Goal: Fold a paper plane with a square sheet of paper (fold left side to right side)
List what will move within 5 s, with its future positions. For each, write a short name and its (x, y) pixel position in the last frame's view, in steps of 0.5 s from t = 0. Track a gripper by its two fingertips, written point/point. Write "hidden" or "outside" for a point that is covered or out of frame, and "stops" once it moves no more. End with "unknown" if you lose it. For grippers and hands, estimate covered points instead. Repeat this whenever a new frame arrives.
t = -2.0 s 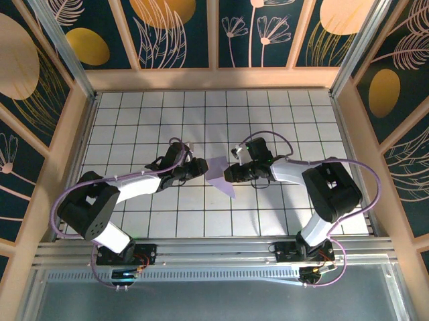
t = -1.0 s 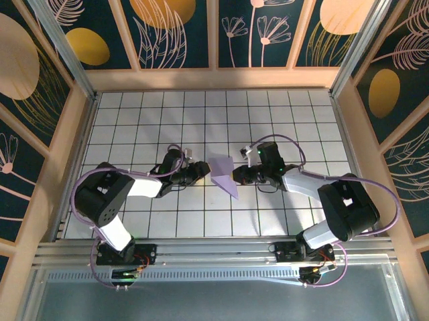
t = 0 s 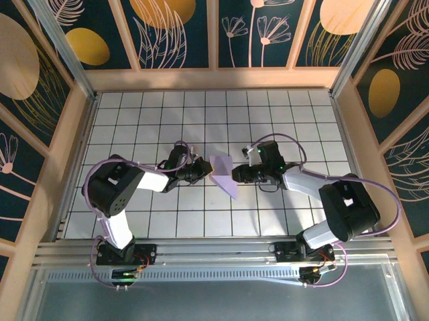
robot's left gripper: (213, 169)/(213, 169) (214, 167)/(214, 167) (214, 167)/(214, 167) (214, 166)/(214, 166) (214, 166)/(214, 166) (203, 163)/(209, 157) (200, 168)/(204, 164) (212, 169)/(216, 166) (216, 171)/(221, 167) stops
robot's right gripper: (231, 175)/(236, 175) (228, 175)/(237, 173) (226, 191)/(235, 188) (224, 188)/(231, 185) (226, 188)/(230, 186) (227, 187)/(227, 187) (229, 185)/(229, 185) (227, 187)/(227, 187) stops

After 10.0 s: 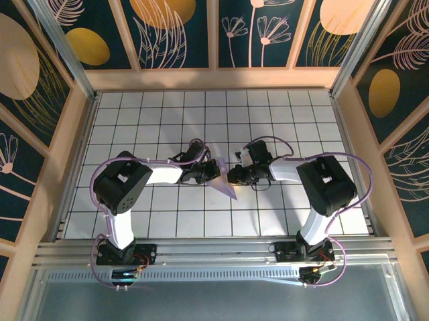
robot's right gripper: (227, 181)/(230, 181) (231, 175)/(231, 175) (227, 189)/(227, 189) (228, 194)/(229, 194) (229, 194)/(229, 194) (230, 194)/(230, 194) (230, 195)/(231, 195) (232, 197)/(232, 197) (234, 199)/(234, 199) (238, 203)/(238, 203) (233, 188)/(233, 188)

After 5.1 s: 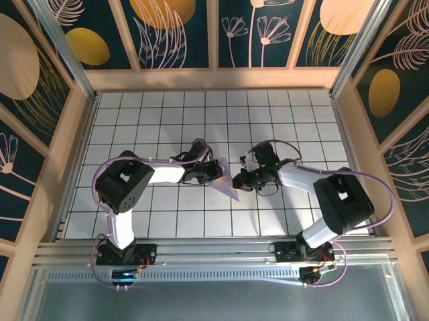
robot's left gripper: (221, 175)/(221, 175) (220, 175)/(220, 175) (223, 174)/(223, 174) (224, 177)/(224, 177) (218, 173)/(218, 173) (207, 162)/(207, 161) (199, 159)/(199, 159) (219, 166)/(219, 166) stops
robot's right gripper: (232, 187)/(232, 187) (232, 189)/(232, 189) (232, 189)/(232, 189) (232, 189)/(232, 189) (232, 189)/(232, 189) (232, 189)/(233, 190) (232, 189)/(232, 189) (232, 189)/(232, 189) (232, 189)/(232, 189) (223, 178)/(223, 178) (222, 183)/(222, 183)

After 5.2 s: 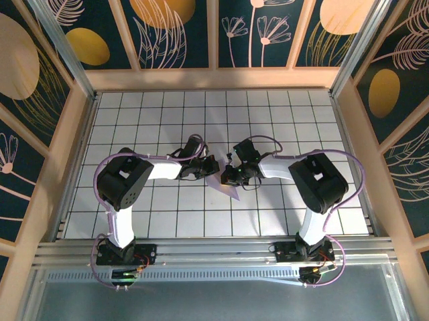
purple paper: (219, 177) (219, 177) (219, 177) (219, 176) (219, 176) (218, 176) (223, 156) (222, 141) stops
robot's left gripper: (218, 169)/(218, 169) (217, 169)/(217, 169) (217, 169)/(217, 169) (214, 160)/(219, 158) (199, 154)/(205, 152) (198, 152)/(205, 150) (192, 146)/(202, 140) (207, 137)/(211, 135) (217, 137)/(218, 136) stops
robot's right gripper: (222, 183)/(222, 183) (227, 189)/(227, 189) (237, 200)/(237, 200) (234, 172)/(240, 173) (223, 173)/(230, 173) (222, 176)/(225, 175) (228, 159)/(228, 159) (230, 141)/(230, 141) (226, 145)/(226, 145) (230, 144)/(232, 144) (231, 157)/(235, 156)

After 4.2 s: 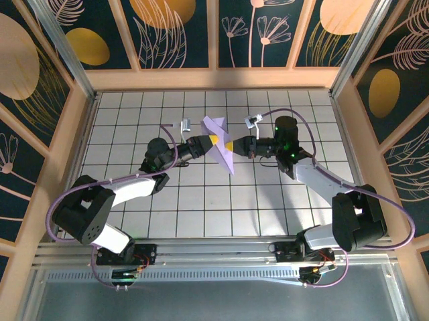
purple paper: (219, 142) (219, 142) (220, 141) (221, 141) (222, 140) (228, 134) hidden (235, 169) stops
robot's left gripper: (217, 138)/(217, 137) (217, 138)/(217, 138) (219, 137)/(219, 137) (219, 136)/(219, 136) (221, 135)/(221, 135) (219, 134)/(221, 133) (190, 133)/(197, 128) (172, 149)/(178, 141) (189, 150)/(195, 142) (215, 159)/(222, 153) (225, 159)/(225, 159)
robot's right gripper: (226, 146)/(226, 146) (238, 143)/(242, 141) (227, 158)/(230, 157) (230, 150)/(233, 149) (228, 148)/(229, 147) (235, 141)/(235, 141) (244, 146)/(244, 146) (239, 166)/(239, 166) (223, 171)/(239, 165) (255, 153)/(270, 158) (260, 151)/(273, 157)

